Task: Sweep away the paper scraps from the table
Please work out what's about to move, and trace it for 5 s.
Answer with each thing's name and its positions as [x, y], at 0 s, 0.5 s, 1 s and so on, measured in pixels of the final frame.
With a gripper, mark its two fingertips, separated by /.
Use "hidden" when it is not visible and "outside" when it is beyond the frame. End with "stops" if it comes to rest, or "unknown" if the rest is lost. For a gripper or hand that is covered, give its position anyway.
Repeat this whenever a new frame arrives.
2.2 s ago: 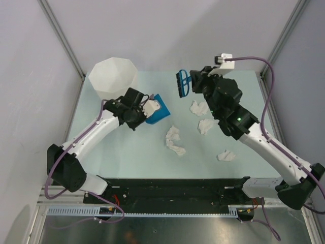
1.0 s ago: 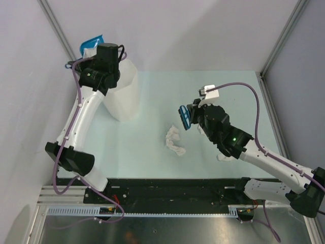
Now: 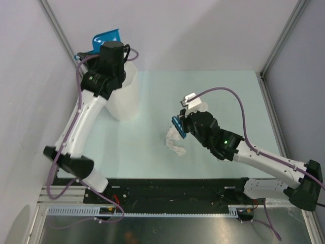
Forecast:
blue dustpan: [103, 44] [121, 100] [144, 144] [146, 153] [151, 148] [155, 138] [155, 105] [124, 60] [98, 49] [91, 54] [96, 57]
blue hand brush: [181, 126] [193, 143] [190, 148] [173, 145] [174, 138] [190, 121] [191, 126] [193, 132] [192, 134] [190, 135] [189, 130]
white paper scrap: [176, 148] [176, 148] [171, 147] [163, 145] [160, 138] [162, 126] [156, 91] [134, 54] hidden hidden hidden
robot's left gripper: [80, 56]/[80, 56] [106, 106]/[106, 106] [119, 153]/[119, 153] [128, 154]/[128, 154] [132, 152]/[132, 152] [136, 144]/[136, 144] [136, 115]/[136, 115] [101, 69]/[101, 69] [75, 63]/[75, 63] [72, 66]/[72, 66] [74, 57]/[74, 57]
robot's right gripper: [179, 115]/[180, 115] [197, 131]/[198, 131] [192, 136]/[193, 136] [167, 134]/[168, 134] [180, 123]/[181, 123] [195, 109]/[195, 109] [195, 116]/[196, 116] [196, 120]/[197, 119] [195, 122]/[196, 122] [192, 123]/[193, 123] [192, 117]/[192, 117]

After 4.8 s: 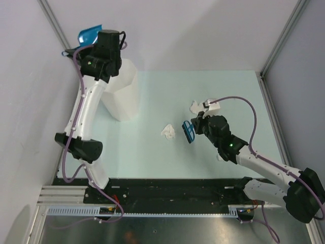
blue dustpan: [87, 40] [116, 92] [140, 150] [146, 144] [153, 139] [157, 129] [151, 87] [90, 45] [88, 45] [95, 42] [142, 108]
blue hand brush: [190, 131] [188, 127] [182, 128] [167, 133] [169, 130] [188, 114] [205, 114] [203, 123] [202, 125] [214, 119] [230, 138]
white paper scrap: [168, 132] [168, 132] [168, 132] [157, 137] [157, 134] [158, 125] [149, 86] [87, 49] hidden hidden hidden
robot's left gripper: [68, 53]/[68, 53] [91, 102]/[91, 102] [119, 155]/[119, 155] [128, 147]/[128, 147] [135, 147]/[135, 147] [138, 139]/[138, 139] [133, 101]/[133, 101] [67, 63]/[67, 63] [68, 55]/[68, 55] [74, 51]/[74, 51] [122, 104]/[122, 104]
robot's right gripper: [193, 119]/[193, 119] [188, 116]/[188, 116] [184, 116]/[184, 116] [168, 120]/[168, 120] [169, 119]/[170, 119] [194, 100]/[195, 100] [213, 103]/[214, 103] [209, 112]/[210, 112] [207, 114]/[208, 114] [216, 108]/[217, 108] [240, 120]/[240, 120]

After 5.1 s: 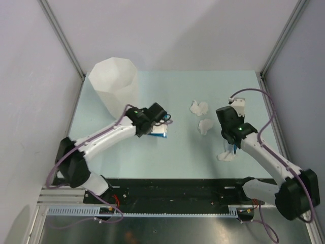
blue dustpan: [155, 127] [148, 149] [144, 159] [146, 158] [146, 157] [153, 157] [143, 161] [144, 160] [151, 157] [157, 140] [142, 84]
blue hand brush: [235, 144] [196, 145] [178, 140] [186, 139] [195, 149] [181, 154] [180, 150] [181, 149] [170, 144] [194, 131] [206, 135]
white paper scrap: [226, 156] [192, 160] [175, 157] [175, 156] [175, 156] [172, 155] [169, 153] [166, 154] [157, 156] [159, 141] [140, 85]
robot's left gripper: [131, 123]/[131, 123] [130, 152]/[130, 152] [124, 159]/[124, 159] [130, 154]/[131, 166] [129, 157]/[129, 161] [136, 158]/[136, 158] [126, 160]/[126, 160] [125, 158]/[125, 158] [132, 159]/[132, 159] [142, 150]/[142, 150] [138, 106]/[138, 106]
robot's right gripper: [238, 126]/[238, 126] [204, 134]/[205, 134] [178, 124]/[179, 124] [187, 125]/[188, 125] [196, 135]/[197, 135] [184, 142]/[185, 142] [184, 138]/[185, 138] [187, 139]/[188, 139] [173, 133]/[174, 133] [208, 119]/[208, 119] [218, 124]/[219, 124]

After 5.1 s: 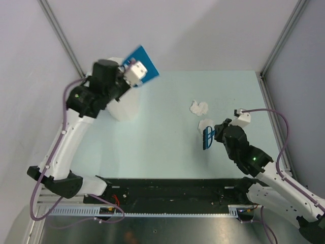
blue dustpan: [138, 68] [105, 52] [85, 43] [101, 48] [136, 96] [148, 146] [149, 149] [152, 146] [159, 141] [164, 122] [130, 81]
blue hand brush: [210, 137] [206, 140] [203, 141] [208, 128] [206, 120] [193, 128] [187, 129] [176, 132] [173, 132] [192, 119] [208, 115]
white paper scrap: [206, 126] [206, 126] [206, 126] [206, 126] [198, 129] [181, 137] [176, 138] [167, 142] [162, 140] [163, 121] [128, 82]
robot's left gripper: [121, 85]/[121, 85] [71, 55]/[71, 55] [69, 55]/[69, 55] [72, 51]/[72, 51] [124, 113]/[124, 113] [128, 149]/[128, 149] [131, 150]/[131, 150] [133, 149]/[133, 149] [145, 147]/[145, 147] [145, 136]/[145, 136] [127, 88]/[127, 88]
robot's right gripper: [217, 126]/[218, 126] [211, 131]/[212, 131] [209, 131]/[209, 131] [219, 114]/[220, 114] [210, 111]/[211, 111] [189, 117]/[190, 117] [196, 119]/[197, 119] [171, 123]/[171, 123] [177, 118]/[177, 118] [189, 103]/[190, 103] [221, 101]/[222, 101]

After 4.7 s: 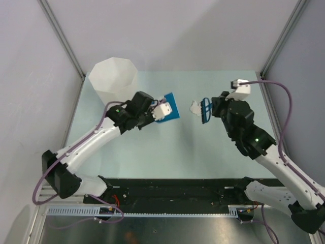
blue dustpan: [164, 109] [98, 56] [81, 46] [90, 51] [115, 64] [126, 117] [141, 147] [151, 140] [152, 136] [158, 125] [155, 93]
blue hand brush: [208, 109] [208, 120] [203, 126] [203, 123] [205, 102] [185, 115] [187, 109] [191, 111] [169, 127] [187, 111] [216, 106]
white paper scrap: [162, 107] [97, 59] [85, 44] hidden hidden hidden hidden hidden hidden hidden hidden
white paper scrap: [199, 108] [199, 108] [199, 108] [199, 108] [199, 108] [185, 118] [176, 128] [174, 128] [160, 132] [160, 122] [158, 89]
robot's left gripper: [144, 118]/[144, 118] [79, 66]/[79, 66] [65, 58]/[65, 58] [76, 58]/[76, 58] [94, 79]/[94, 79] [108, 130]/[108, 130] [121, 156]/[121, 156] [134, 143]/[134, 143] [135, 138]/[135, 138] [140, 132]/[140, 132] [137, 105]/[137, 105]
robot's right gripper: [214, 98]/[215, 98] [215, 108]/[216, 108] [204, 114]/[205, 114] [205, 111]/[205, 111] [202, 86]/[203, 85] [177, 106]/[177, 105] [181, 97]/[181, 97] [194, 107]/[195, 107] [167, 115]/[167, 114] [187, 102]/[188, 102] [224, 94]/[225, 94]

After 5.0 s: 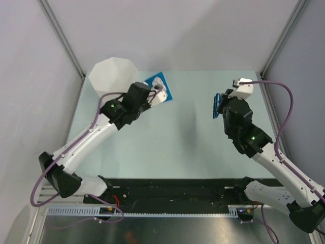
blue dustpan: [155, 90] [101, 57] [89, 53] [103, 62] [134, 91] [164, 137] [165, 133] [164, 131] stops
blue hand brush: [218, 105] [214, 114] [212, 118] [211, 121] [208, 123] [209, 126] [204, 130] [179, 139] [173, 140] [175, 140] [177, 142]
white paper scrap: [157, 86] [105, 56] [94, 52] hidden hidden hidden hidden hidden hidden hidden hidden
robot's left gripper: [134, 101]/[134, 101] [69, 63]/[69, 63] [78, 60]/[78, 60] [78, 50]/[78, 50] [120, 103]/[120, 103] [146, 141]/[146, 141] [148, 128]/[152, 144] [132, 117]/[142, 133] [119, 129]/[131, 142] [118, 129]/[130, 142] [123, 130]/[135, 141]
robot's right gripper: [224, 94]/[224, 94] [216, 104]/[217, 104] [215, 107]/[216, 107] [215, 109]/[216, 109] [211, 112]/[211, 111] [210, 113]/[211, 113] [205, 117]/[206, 117] [168, 131]/[169, 130] [156, 138]/[157, 136] [150, 159]/[152, 140] [187, 119]/[197, 114]

